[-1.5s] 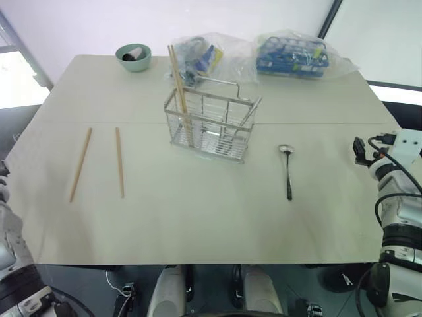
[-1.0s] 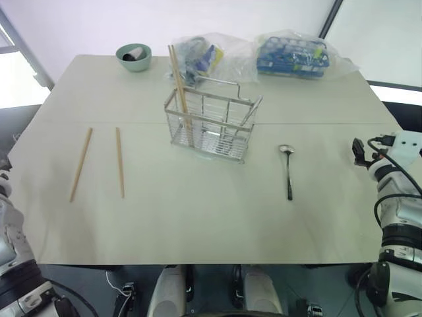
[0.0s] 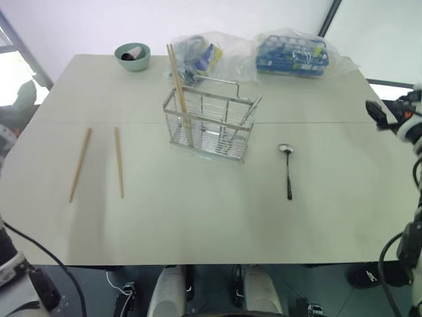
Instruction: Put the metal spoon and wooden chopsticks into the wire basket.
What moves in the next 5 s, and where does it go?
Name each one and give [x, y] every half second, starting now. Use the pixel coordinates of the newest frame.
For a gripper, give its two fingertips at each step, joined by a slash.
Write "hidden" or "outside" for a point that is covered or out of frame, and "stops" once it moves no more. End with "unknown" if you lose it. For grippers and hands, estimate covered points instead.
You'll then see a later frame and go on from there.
metal spoon: [288, 168] [287, 168] [286, 167] [286, 167] [277, 166] [257, 129] [241, 40] [225, 66] [215, 115] stops
wooden chopstick: [80, 164] [79, 165] [77, 166] [76, 166] hidden hidden hidden hidden hidden [68, 169] [68, 169]
wooden chopstick: [120, 162] [119, 163] [117, 163] [116, 164] [111, 165] stops
wire basket: [210, 124] [208, 123] [206, 123] [205, 122] [199, 122] [197, 123] [196, 124] stops
left gripper: [33, 80]/[22, 86] [97, 106]/[85, 100] [162, 133]/[148, 114] [214, 151]/[200, 123] [212, 141]/[197, 113] [206, 126]/[189, 100] [201, 116]/[185, 91] [200, 112]/[182, 88] [184, 108]/[165, 86] [113, 100]/[87, 93] [82, 128]/[58, 125]
right gripper: [366, 100]/[373, 102] [332, 119]/[344, 118] [298, 137]/[315, 135] [269, 149]/[291, 147] [275, 156]/[281, 157] [254, 125]/[257, 125] [233, 45]/[235, 40] [221, 77]/[223, 70] [224, 93]/[228, 79] [272, 40]/[268, 32] [282, 59]/[276, 51]

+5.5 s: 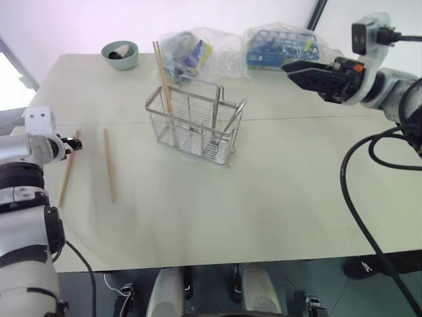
metal spoon: [215, 116] [214, 116] [218, 115] [216, 115] [218, 115] [219, 117] [229, 125] stops
wooden chopstick: [68, 169] [71, 168] [76, 55] [143, 48] [164, 58] [168, 91] stops
wooden chopstick: [109, 165] [109, 165] [111, 164] hidden hidden hidden [111, 164] [111, 164] [111, 164] [115, 163] [81, 112]
left gripper: [75, 151]/[55, 148] [72, 157]/[67, 157] [63, 20]/[57, 20] [143, 6]/[137, 6] [167, 3]/[158, 3] [168, 28]/[148, 26] [129, 94]/[105, 92] [117, 127]/[98, 127] [119, 149]/[101, 149] [116, 152]/[108, 153] [71, 88]/[65, 88]
right gripper: [287, 75]/[281, 67] [291, 74]/[286, 66] [291, 83]/[286, 75] [291, 86]/[286, 77] [292, 84]/[287, 76] [291, 83]/[287, 76] [291, 87]/[288, 78] stops

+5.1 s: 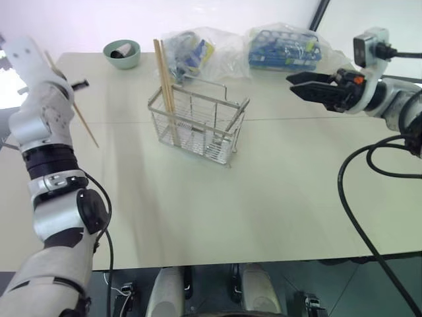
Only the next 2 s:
wooden chopstick: [72, 99] [111, 69] [159, 51] [166, 66] [171, 88]
left gripper: [59, 72]/[54, 72] [104, 40]/[99, 40] [160, 20]/[154, 20] [167, 7]/[155, 9] [148, 49]/[126, 35]
right gripper: [289, 88]/[286, 78] [295, 87]/[292, 78] [301, 86]/[298, 77] [299, 86]/[296, 77] [294, 95]/[292, 84]

